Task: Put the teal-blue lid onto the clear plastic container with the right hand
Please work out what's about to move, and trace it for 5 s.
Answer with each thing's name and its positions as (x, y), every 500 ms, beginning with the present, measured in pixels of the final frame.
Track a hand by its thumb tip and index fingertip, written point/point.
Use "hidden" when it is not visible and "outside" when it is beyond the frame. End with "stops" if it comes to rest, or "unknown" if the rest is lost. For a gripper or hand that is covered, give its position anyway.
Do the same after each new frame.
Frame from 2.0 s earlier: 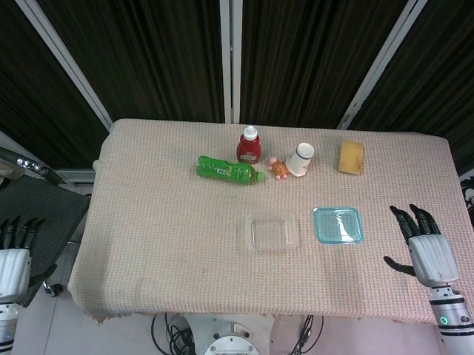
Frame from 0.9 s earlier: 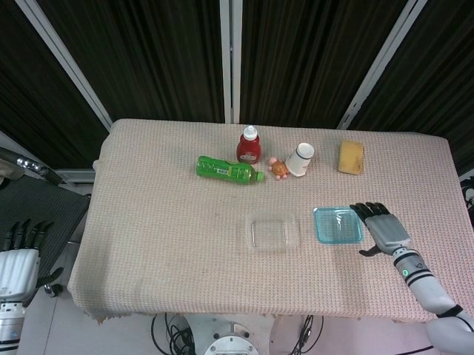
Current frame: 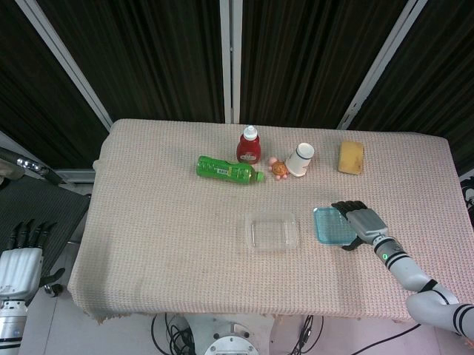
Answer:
teal-blue lid: (338, 226) (340, 221) (315, 223) (283, 228) (270, 232) stops
right robot hand: (341, 248)/(332, 205) (341, 241)/(333, 198) (318, 246)/(309, 197) (287, 250)/(275, 203) (272, 254)/(262, 208) (271, 251)/(261, 207) (273, 251)/(264, 206) (275, 251)/(266, 206) (276, 256)/(264, 210) (275, 251)/(271, 224) (270, 243)/(274, 241)

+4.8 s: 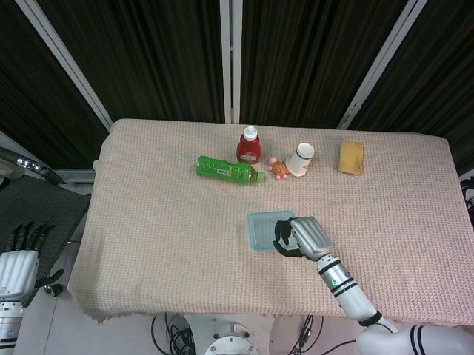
right robot hand: (273, 242)/(278, 240) (266, 244)/(270, 242) (260, 246)/(263, 245) (258, 245)/(262, 243) (253, 238)/(257, 236) (242, 234)/(246, 233) (250, 236)/(254, 234) (261, 242)/(265, 240) (261, 252)/(265, 251) (262, 252)/(266, 251) (273, 240)/(277, 239)

